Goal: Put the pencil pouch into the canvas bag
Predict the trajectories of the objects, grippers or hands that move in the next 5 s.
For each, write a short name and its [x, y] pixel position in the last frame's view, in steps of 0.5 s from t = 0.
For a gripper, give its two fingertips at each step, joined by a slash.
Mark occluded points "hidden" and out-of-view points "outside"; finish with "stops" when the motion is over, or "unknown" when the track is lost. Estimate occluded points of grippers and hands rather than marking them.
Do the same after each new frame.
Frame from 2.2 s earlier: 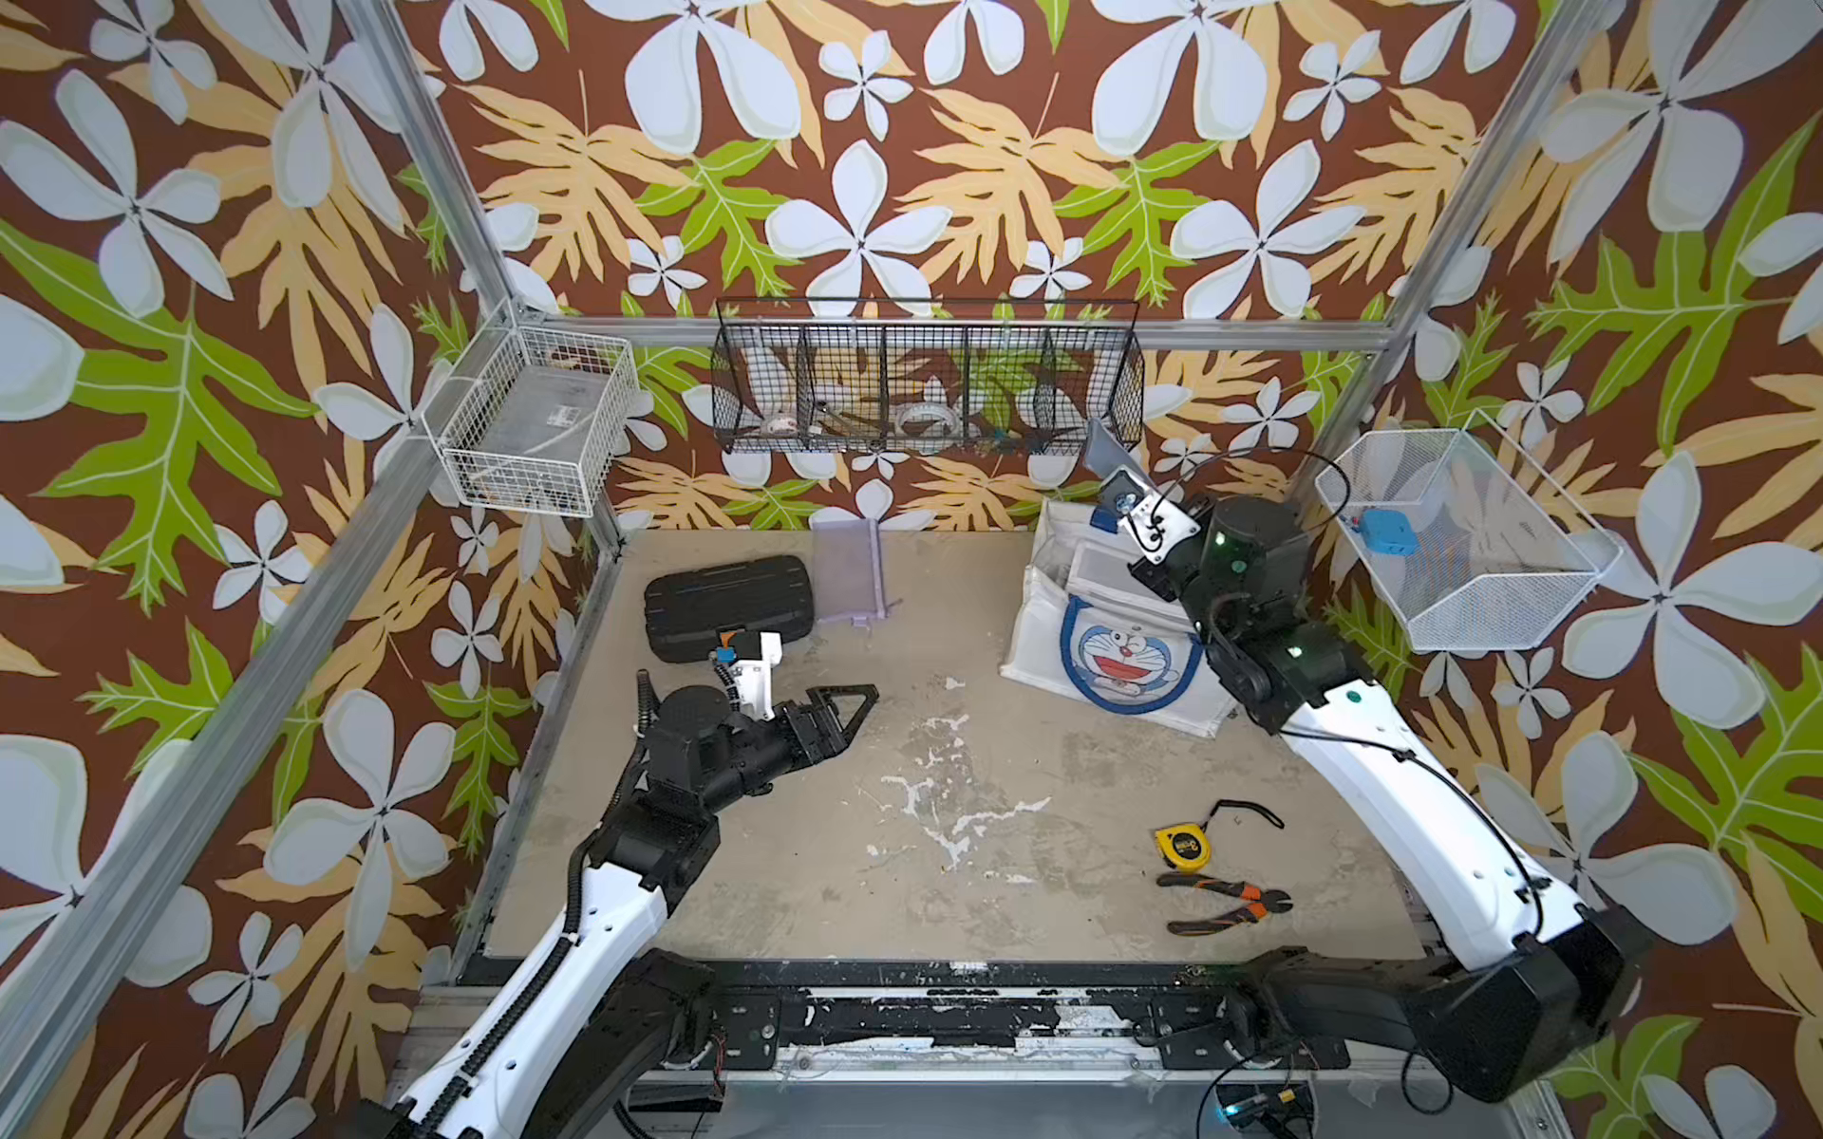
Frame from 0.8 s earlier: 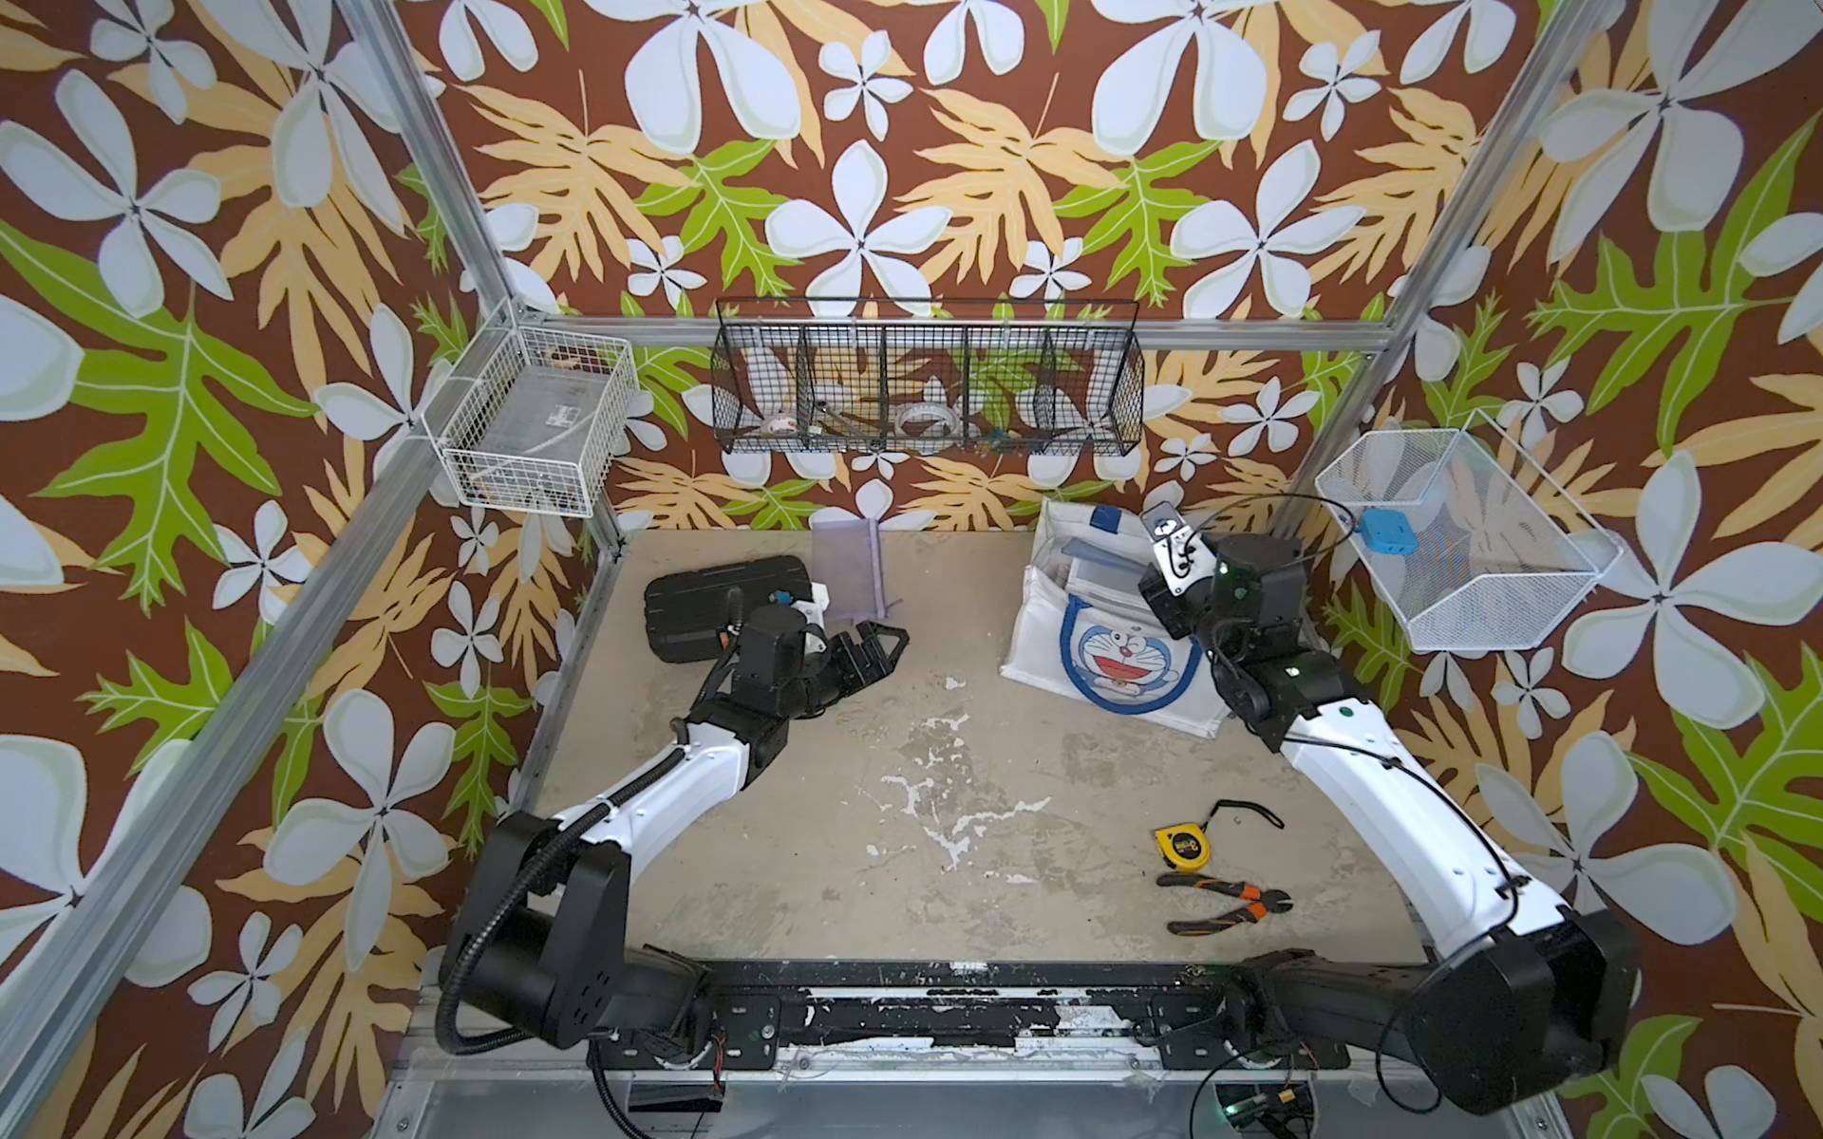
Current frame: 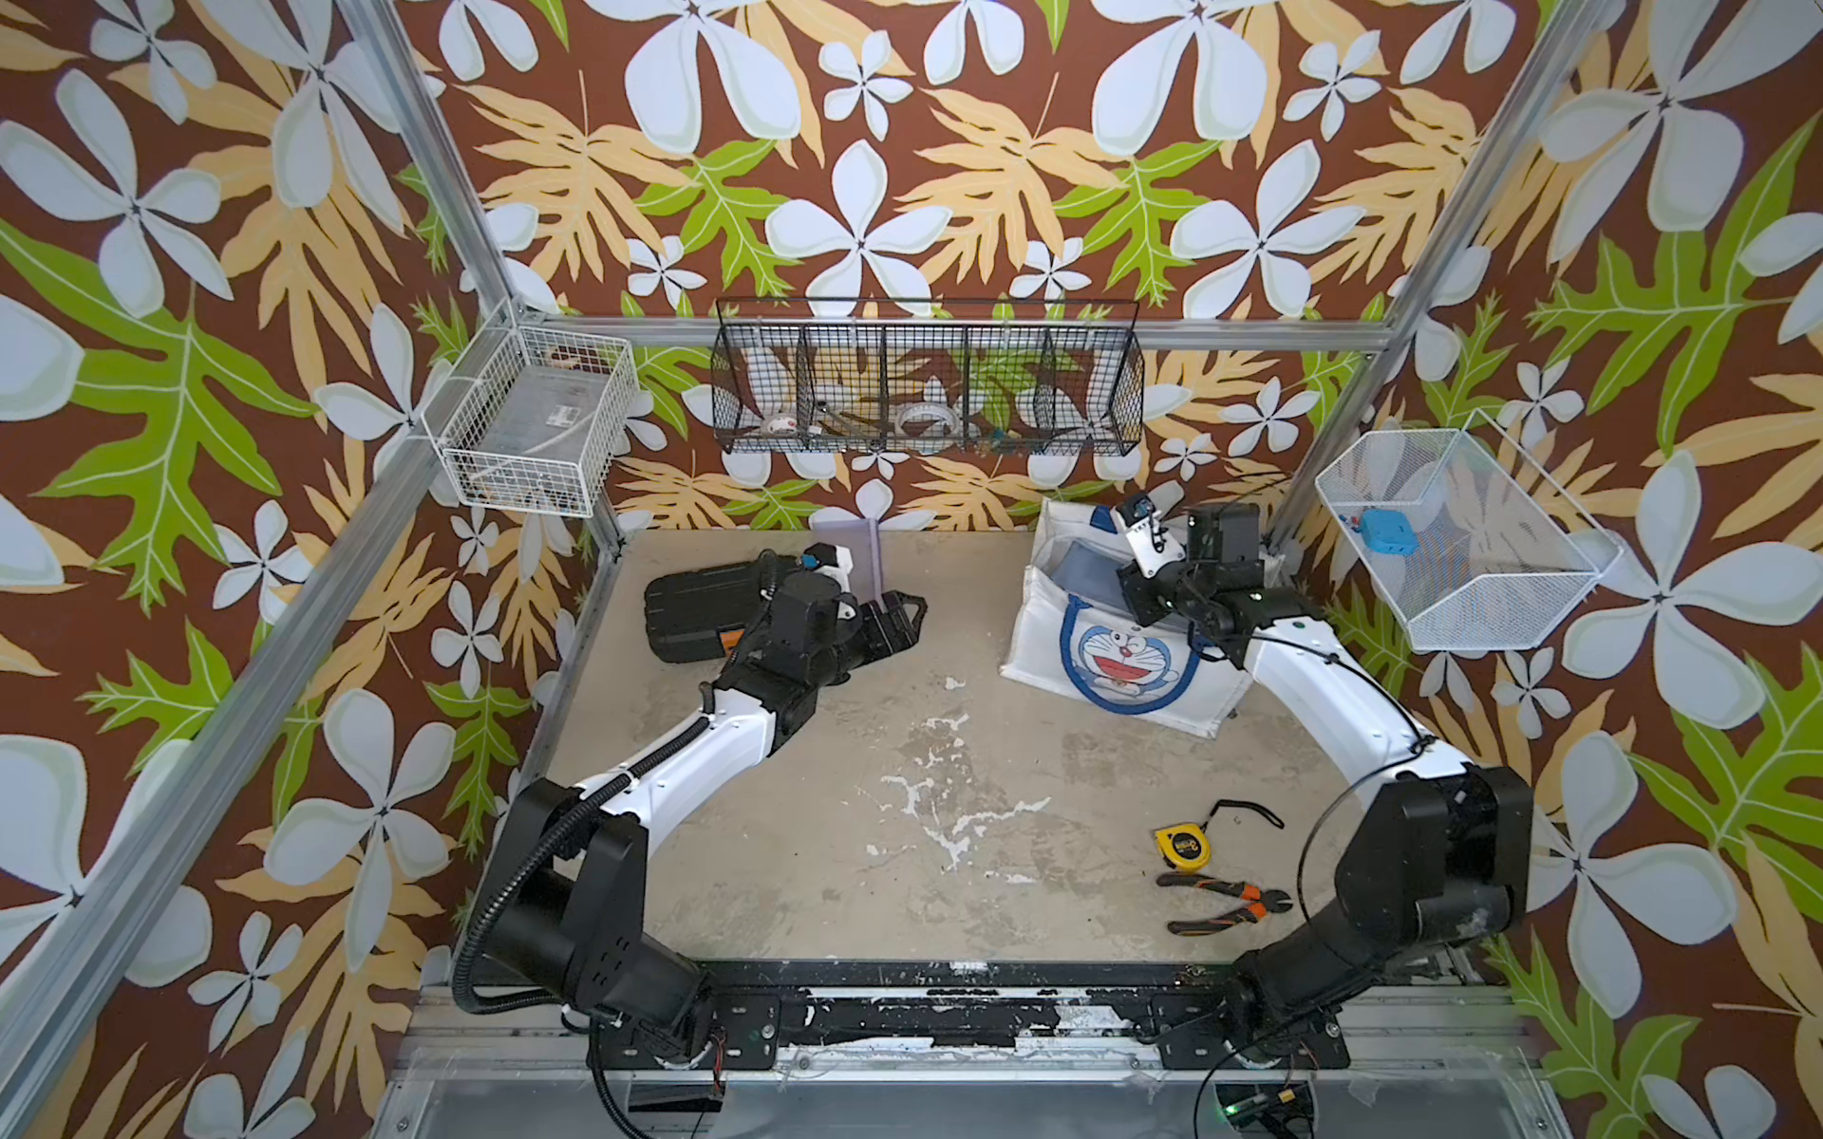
translucent purple mesh pouch: [846, 567] [846, 567] [846, 567] [854, 581] [865, 636] [870, 675] [872, 703] [869, 700] [892, 696] [973, 696] [1051, 711]
robot's left gripper: [877, 622]/[924, 604] [871, 624]/[924, 608] [883, 582]/[934, 575] [868, 598]/[917, 597] [877, 661]/[928, 657] [894, 745]/[939, 746] [891, 704]/[939, 708] [887, 723]/[907, 726] [909, 714]/[912, 715] [960, 701]/[962, 704] [984, 747]/[984, 752]
robot's right gripper: [1121, 573]/[1136, 565] [1134, 560]/[1163, 545] [1071, 624]/[1142, 576] [1067, 653]/[1138, 607] [1077, 650]/[1151, 604] [1086, 675]/[1160, 630] [1089, 689]/[1162, 644] [1087, 696]/[1159, 653] [1114, 694]/[1193, 655] [1088, 744]/[1149, 681] [1092, 818]/[1121, 711]

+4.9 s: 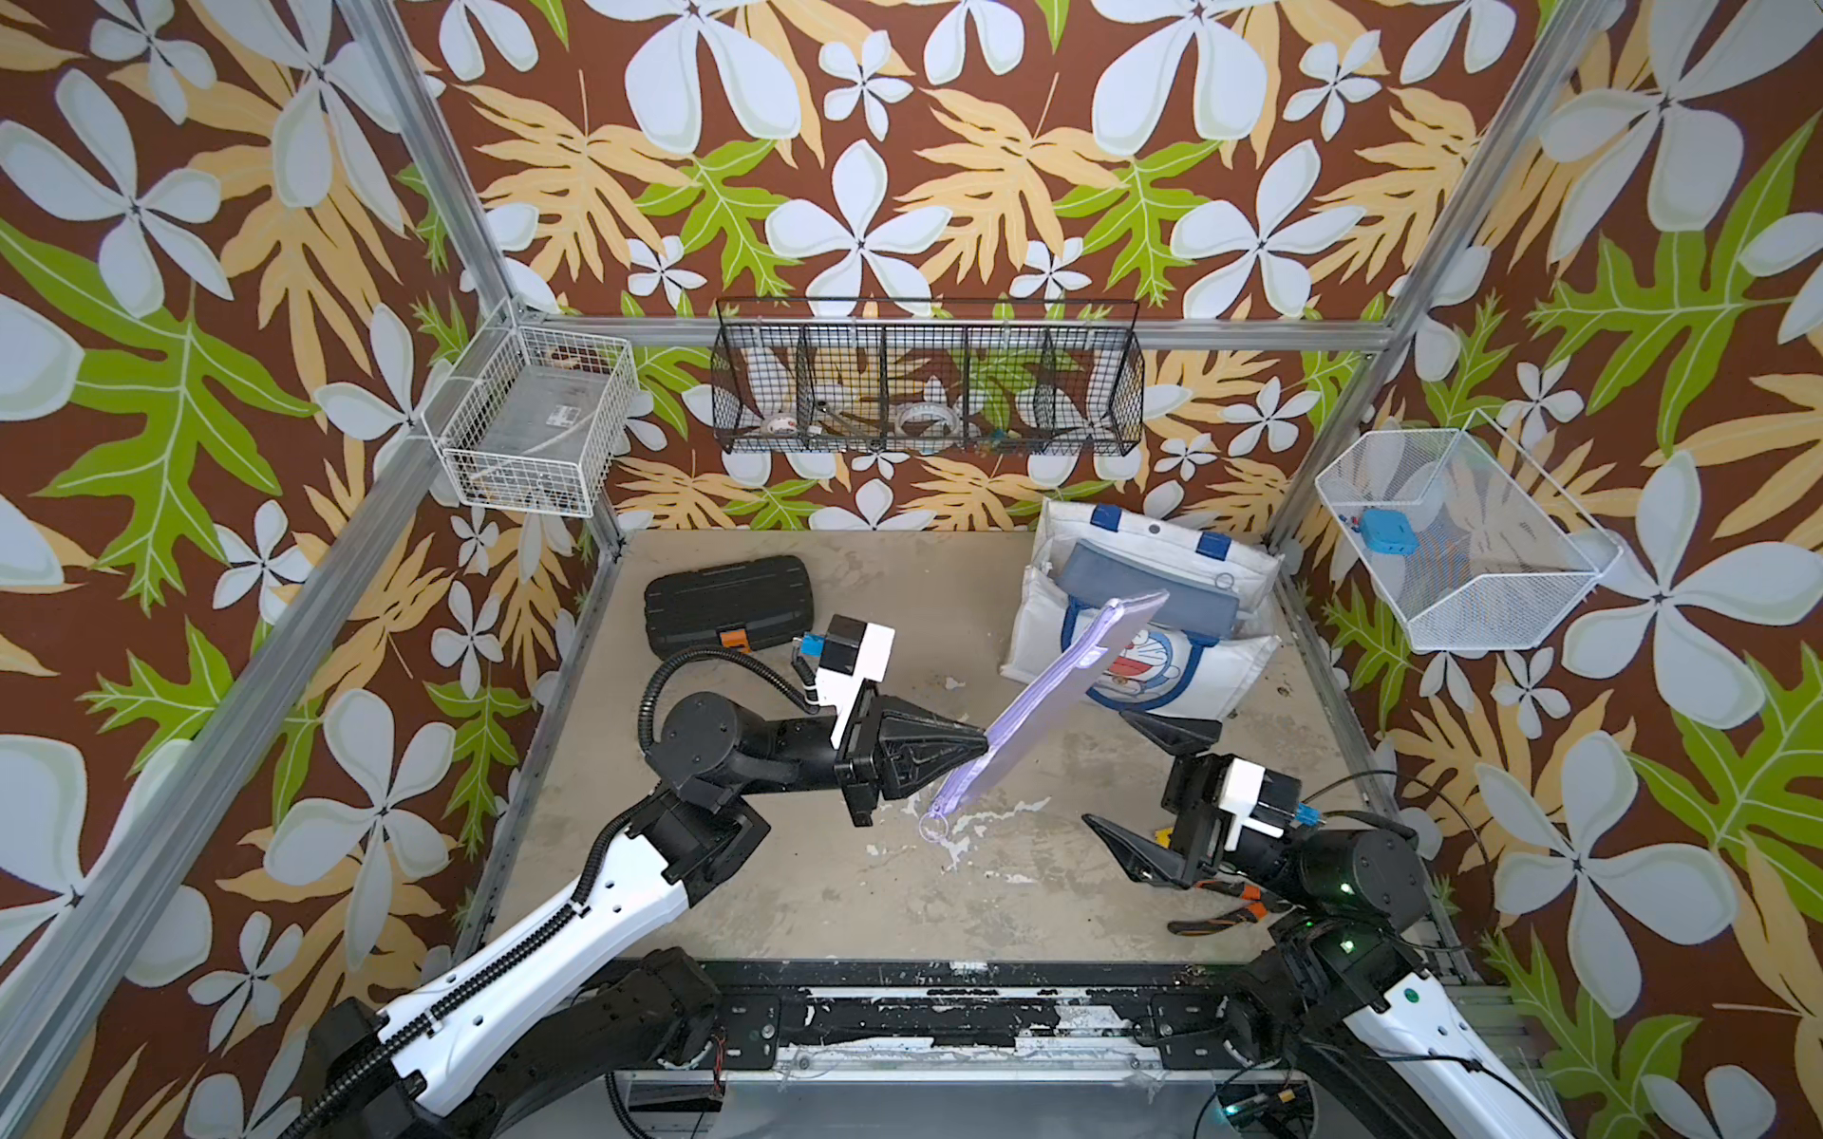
translucent purple mesh pouch: [1045, 700] [1069, 745] [1088, 723] [1109, 605] [1122, 487] [1121, 540] [1130, 560] [1141, 575] stops
robot's left gripper: [984, 737]/[984, 741] [984, 777]/[982, 782] [991, 786]/[988, 791] [912, 653]/[949, 702] [831, 669]/[896, 688] [811, 666]/[877, 682] [811, 670]/[878, 685] [802, 675]/[875, 687] [721, 734]/[795, 714] [661, 725]/[735, 696] [656, 712]/[730, 690]
robot's right gripper: [1086, 811]/[1120, 713] [1095, 811]/[1110, 706] [1100, 774]/[1101, 770] [1110, 611]/[1112, 608] [1171, 528]/[1173, 526] [1169, 566]/[1172, 563] [1131, 589]/[1200, 542] [1106, 638]/[1183, 599] [1129, 721]/[1207, 711] [1171, 705]/[1247, 715] [1183, 688]/[1260, 703]

